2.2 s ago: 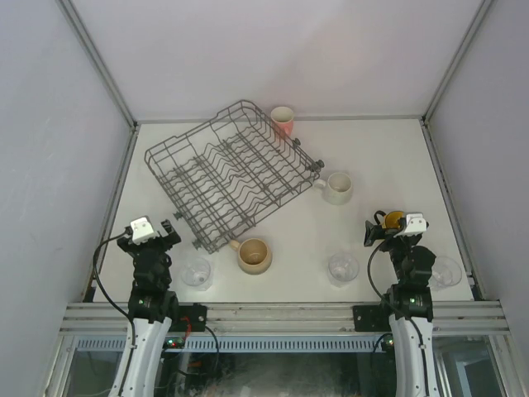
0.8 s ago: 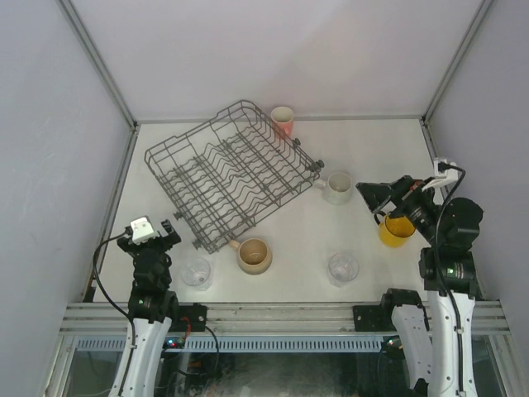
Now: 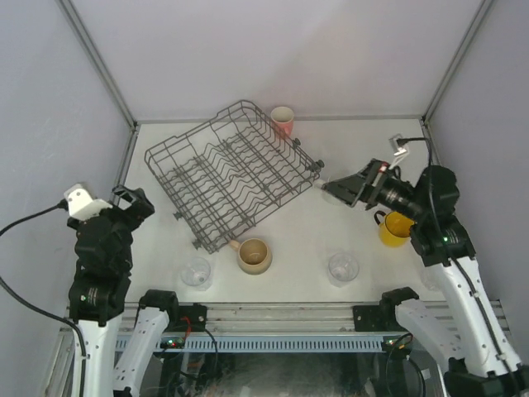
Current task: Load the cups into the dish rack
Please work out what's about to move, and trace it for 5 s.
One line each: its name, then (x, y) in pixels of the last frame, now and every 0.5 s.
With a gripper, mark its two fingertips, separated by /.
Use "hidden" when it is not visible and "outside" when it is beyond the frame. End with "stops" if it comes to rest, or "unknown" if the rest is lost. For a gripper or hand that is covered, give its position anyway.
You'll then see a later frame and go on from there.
tan mug: (254, 256) (254, 256) (254, 256) (253, 256) (257, 249) (269, 234) (291, 212) (281, 208) stops
robot's left gripper: (111, 209)/(140, 189) (139, 220)/(167, 205) (150, 220)/(176, 207) (159, 224)/(186, 211) (161, 221)/(187, 208) (200, 224)/(212, 206) (240, 238)/(241, 215) (259, 239)/(259, 214) (273, 236)/(275, 213) (275, 230)/(275, 216) (277, 230)/(278, 223)
robot's right gripper: (323, 186)/(336, 185) (280, 236)/(299, 236) (269, 247)/(287, 248) (257, 252)/(272, 253) (272, 262)/(273, 262) (287, 224)/(289, 224) (302, 196)/(303, 195) (292, 182)/(294, 181) (283, 188)/(285, 186) (287, 187)/(288, 185) (289, 186)/(290, 185)

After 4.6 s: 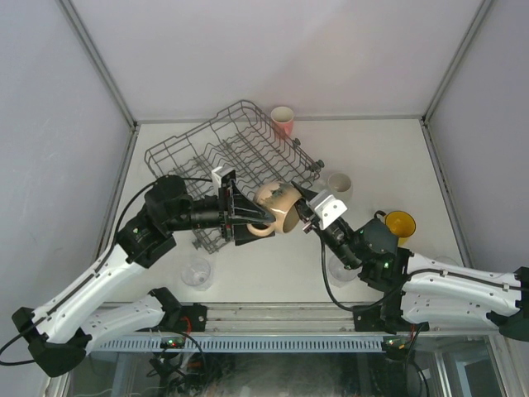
tan mug: (277, 208) (278, 207) (271, 199) (236, 181) (209, 171) hidden hidden (183, 168) stops
robot's left gripper: (275, 230)/(276, 217) (277, 229)/(278, 224) (275, 223)/(276, 218) (243, 208)/(246, 204) (203, 184)/(208, 180) (193, 165)/(197, 162) (193, 165)/(196, 162) (193, 177)/(197, 175) (192, 177)/(196, 175) (189, 180)/(193, 177) (189, 181)/(196, 176)
robot's right gripper: (287, 186)/(288, 185) (289, 187)/(291, 185) (283, 195)/(294, 185) (293, 196)/(311, 183) (327, 198)/(347, 189) (325, 191)/(346, 184) (325, 183)/(344, 178) (324, 182)/(343, 178) (323, 184)/(340, 180) (323, 188)/(340, 184) (324, 188)/(340, 185)

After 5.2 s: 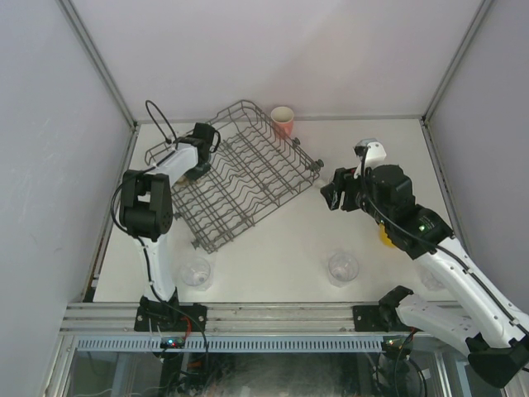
white mug: (337, 188) (337, 188) (337, 188) (337, 188) (337, 188) (335, 185) (330, 179) (323, 171) (322, 160) (315, 157) (305, 153)
robot's left gripper: (190, 181)/(197, 175) (189, 179)/(201, 170) (186, 172)/(202, 160) (208, 161)/(225, 151) (219, 161)/(236, 153) (226, 158)/(242, 150) (248, 164)/(261, 153) (295, 179)/(300, 160) (300, 186)/(303, 166) (303, 188)/(306, 168) (306, 175)/(307, 165)
robot's right gripper: (322, 190)/(338, 186) (322, 189)/(340, 186) (350, 175)/(368, 183) (345, 189)/(358, 197) (343, 190)/(353, 197) (348, 195)/(348, 195) (353, 190)/(353, 190) (349, 160)/(349, 160) (337, 155)/(337, 155) (330, 153)/(330, 153) (317, 151)/(317, 151)

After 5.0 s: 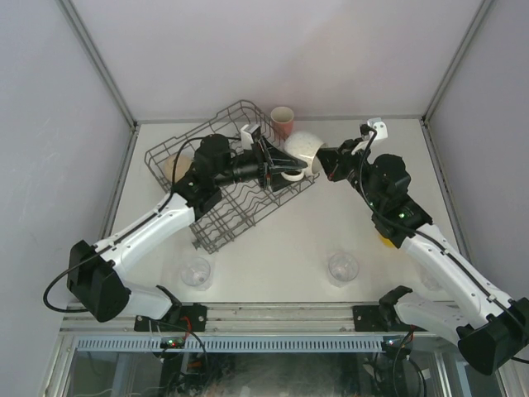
white mug: (304, 153) (307, 148) (291, 154) (230, 176) hidden hidden (192, 194) (193, 195) stops
robot's left gripper: (306, 175)/(307, 164) (309, 168)/(309, 164) (296, 172)/(297, 168) (236, 197)/(239, 193) (208, 196)/(211, 193) (202, 200)/(204, 196) (203, 202)/(205, 199) (206, 204)/(208, 200) (207, 205)/(210, 202) (213, 208)/(217, 202) (217, 203)/(222, 195)
robot's right gripper: (317, 150)/(317, 150) (319, 146)/(319, 146) (309, 154)/(324, 152) (323, 164)/(349, 162) (327, 171)/(353, 170) (331, 174)/(356, 175) (333, 175)/(358, 176) (334, 177)/(358, 178) (332, 179)/(357, 179) (331, 180)/(355, 180) (325, 184)/(349, 183)

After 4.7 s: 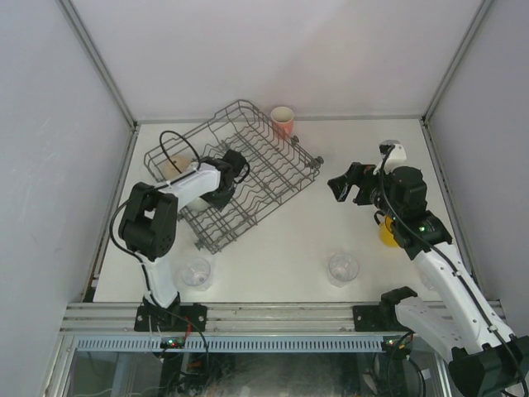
pink mug: (282, 122) (282, 122) (282, 122) (282, 122) (282, 122) (282, 122) (282, 122) (283, 122) (285, 122) (289, 121) (305, 111)
robot's left gripper: (218, 209)/(223, 201) (214, 202)/(219, 193) (199, 189)/(208, 179) (186, 190)/(199, 182) (193, 182)/(207, 177) (188, 180)/(202, 174) (188, 175)/(201, 169) (184, 170)/(198, 164) (184, 171)/(198, 165) (187, 171)/(200, 166) (201, 159)/(213, 154)
robot's right gripper: (329, 182)/(353, 181) (322, 184)/(347, 184) (311, 163)/(337, 160) (296, 115)/(318, 122) (290, 117)/(309, 131) (289, 113)/(303, 127) (287, 117)/(299, 129) (287, 118)/(294, 127) (294, 122)/(296, 124) (295, 128)/(295, 128) (308, 125)/(308, 125)

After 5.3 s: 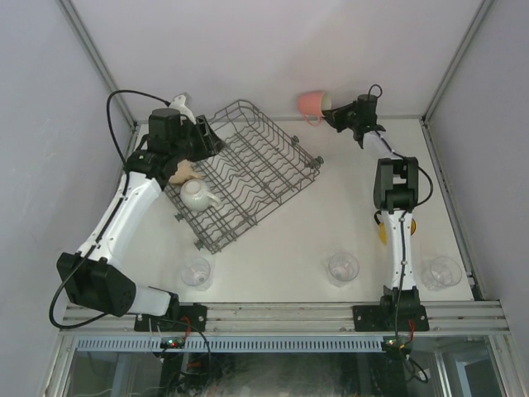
pink mug: (314, 105) (313, 89) (287, 103) (275, 113) (272, 111) (273, 109) (274, 110) (274, 114) (274, 134) (250, 137) (236, 141)
robot's left gripper: (212, 148)/(224, 144) (226, 146)/(242, 144) (253, 140)/(267, 143) (268, 137)/(278, 142) (278, 138)/(284, 142) (281, 129)/(284, 132) (283, 133)/(284, 134) (283, 135)/(284, 136) (281, 156)/(282, 156) (259, 158)/(261, 158) (241, 163)/(242, 163)
robot's right gripper: (321, 112)/(321, 112) (321, 97)/(321, 97) (295, 112)/(295, 112) (287, 121)/(287, 121) (278, 122)/(278, 122) (278, 121)/(278, 121) (276, 123)/(276, 123) (277, 126)/(276, 127) (289, 144)/(290, 153) (287, 148)/(301, 149) (295, 147)/(311, 144)

